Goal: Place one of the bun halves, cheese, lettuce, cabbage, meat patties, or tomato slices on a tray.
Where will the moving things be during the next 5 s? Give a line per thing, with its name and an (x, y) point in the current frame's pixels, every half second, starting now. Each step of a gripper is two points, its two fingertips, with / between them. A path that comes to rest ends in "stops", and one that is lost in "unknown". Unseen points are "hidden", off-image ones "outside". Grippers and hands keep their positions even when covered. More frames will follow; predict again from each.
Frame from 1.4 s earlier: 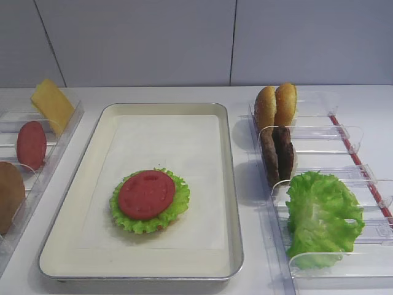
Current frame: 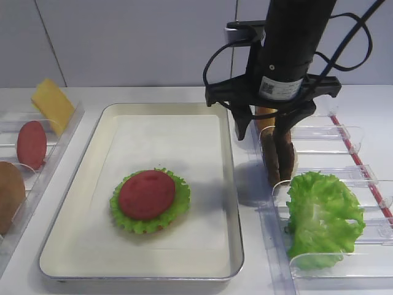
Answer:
brown meat patty: (270, 157) (270, 157) (272, 157) (275, 158) (269, 143) (229, 125) (158, 146) (131, 169) (136, 177) (142, 185) (143, 187)
robot's right gripper: (242, 137)/(274, 134) (243, 148)/(274, 144) (248, 159)/(271, 155) (265, 158)/(274, 156) (263, 136)/(273, 135) (222, 111)/(232, 112) (140, 141)/(149, 145) (136, 162)/(143, 167) (152, 175)/(159, 180) (144, 176)/(150, 182) (147, 178)/(153, 183)

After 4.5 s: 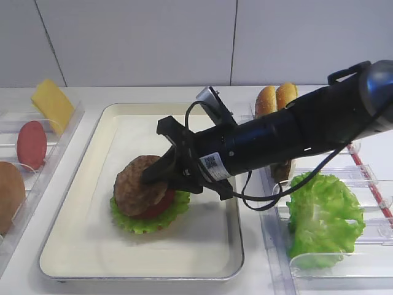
robot's right gripper: (144, 177)/(150, 182) (147, 178)/(153, 183) (145, 175)/(157, 186) (145, 177)/(159, 188) (153, 175)/(167, 187) (164, 172)/(180, 180) (196, 153)/(216, 156) (256, 113)/(280, 113) (367, 90)/outside outside outside

